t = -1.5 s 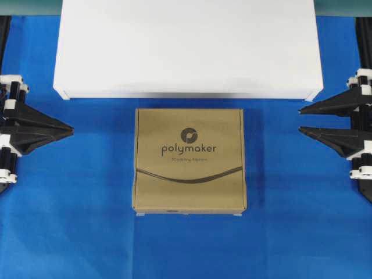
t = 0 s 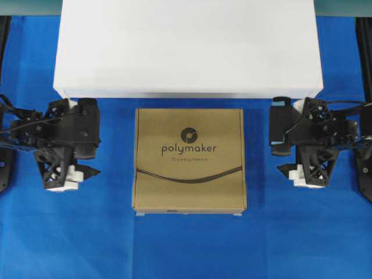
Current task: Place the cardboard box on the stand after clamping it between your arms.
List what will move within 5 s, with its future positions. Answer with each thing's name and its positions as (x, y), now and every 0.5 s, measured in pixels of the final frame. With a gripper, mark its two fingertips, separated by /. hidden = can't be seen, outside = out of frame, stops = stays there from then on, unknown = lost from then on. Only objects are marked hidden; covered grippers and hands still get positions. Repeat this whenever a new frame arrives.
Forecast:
brown cardboard box: (189, 160) (189, 160) (189, 160) (189, 157) (190, 142) (193, 120) (195, 93) (191, 60) (189, 34) (188, 26) (191, 31)
robot's left gripper: (105, 138)/(103, 172) (127, 143)/(126, 179) (145, 143)/(145, 178) (149, 141)/(148, 177) (148, 116)/(147, 157) (148, 96)/(149, 138) (157, 66)/(159, 108) (149, 31)/(155, 69) outside/(160, 35) outside/(160, 33) (155, 3)/(163, 39)
robot's right gripper: (272, 169)/(272, 139) (256, 179)/(257, 144) (233, 179)/(235, 144) (231, 178)/(232, 142) (239, 161)/(241, 120) (241, 144)/(244, 103) (242, 123)/(244, 85) (231, 83)/(235, 46) (227, 53)/(231, 20) (225, 40)/(227, 7) (228, 54)/(228, 23)

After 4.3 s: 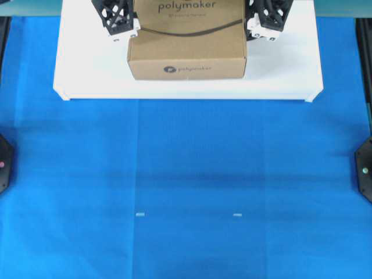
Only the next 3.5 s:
brown cardboard box: (188, 23) (189, 29) (192, 32) (193, 33) (191, 34) stops
robot's left gripper: outside/(160, 31) (153, 0)/(162, 37) (155, 2)/(162, 38) (146, 4)/(153, 40) outside/(140, 36) outside/(119, 28) (129, 40)/(138, 82) (111, 95)/(110, 142)
robot's right gripper: (225, 39)/(227, 5) (227, 45)/(227, 13) (233, 53)/(234, 22) (238, 51)/(241, 22) (251, 52)/(255, 23) (272, 41)/(281, 7) (260, 86)/(269, 47) (271, 137)/(270, 93)

